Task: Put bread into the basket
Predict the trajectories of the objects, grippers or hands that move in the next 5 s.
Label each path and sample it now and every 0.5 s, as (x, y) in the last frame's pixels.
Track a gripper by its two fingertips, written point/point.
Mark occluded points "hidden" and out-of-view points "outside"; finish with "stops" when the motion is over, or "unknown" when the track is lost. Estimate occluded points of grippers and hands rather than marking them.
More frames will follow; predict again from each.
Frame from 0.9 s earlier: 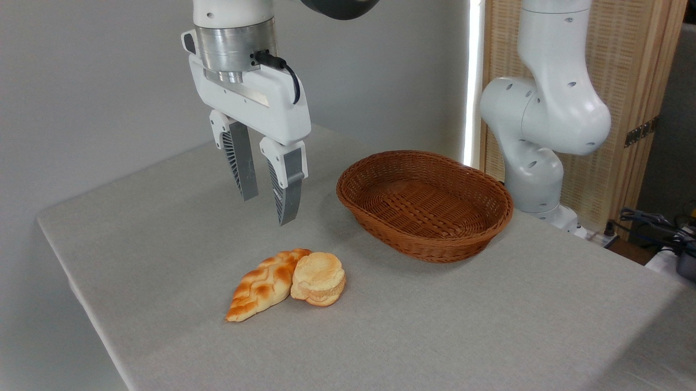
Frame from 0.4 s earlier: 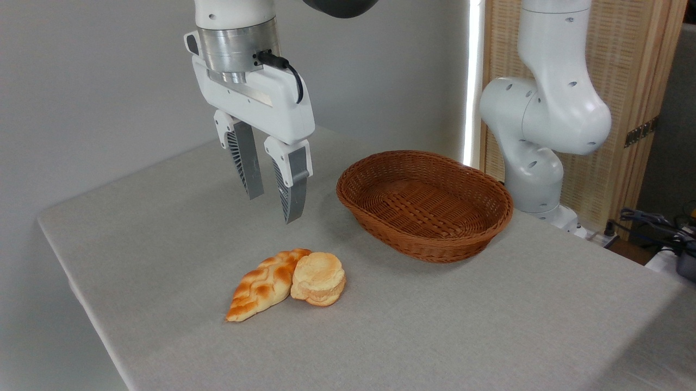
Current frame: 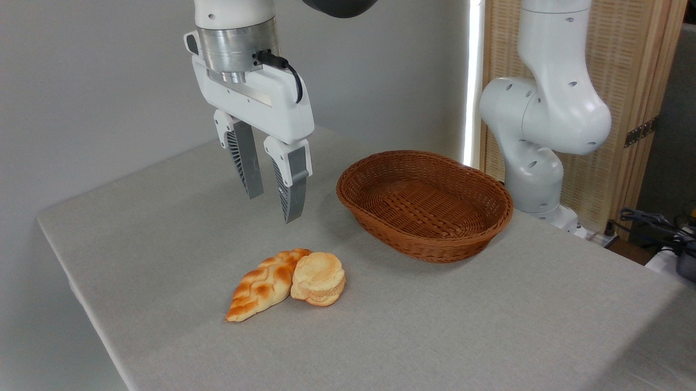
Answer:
robot gripper: (257, 197)/(293, 220) (256, 195)/(291, 219) (258, 195)/(293, 219) (259, 194)/(294, 219) (258, 194)/(293, 218) (254, 195)/(289, 219) (249, 229)/(281, 255) (247, 261)/(277, 289) (248, 272)/(277, 299) (250, 278)/(275, 301) (241, 271)/(262, 291)

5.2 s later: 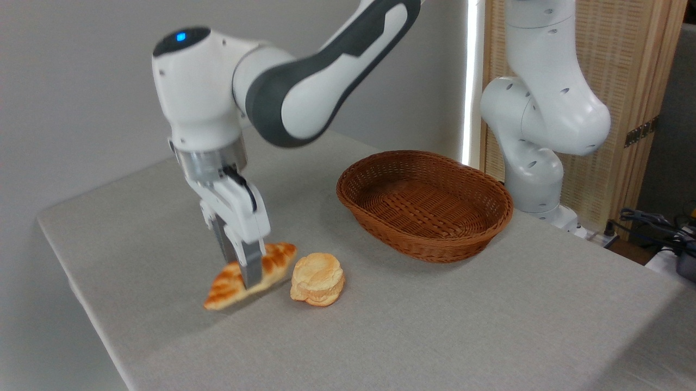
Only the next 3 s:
braided bread loaf: (250, 276) (289, 239) (329, 202) (364, 178) (382, 198) stops
robot gripper: (234, 265)/(253, 285) (273, 230)/(293, 248) (311, 194)/(333, 211) (346, 167)/(368, 183) (359, 171)/(381, 188) (337, 166)/(361, 186) (283, 166)/(312, 192)

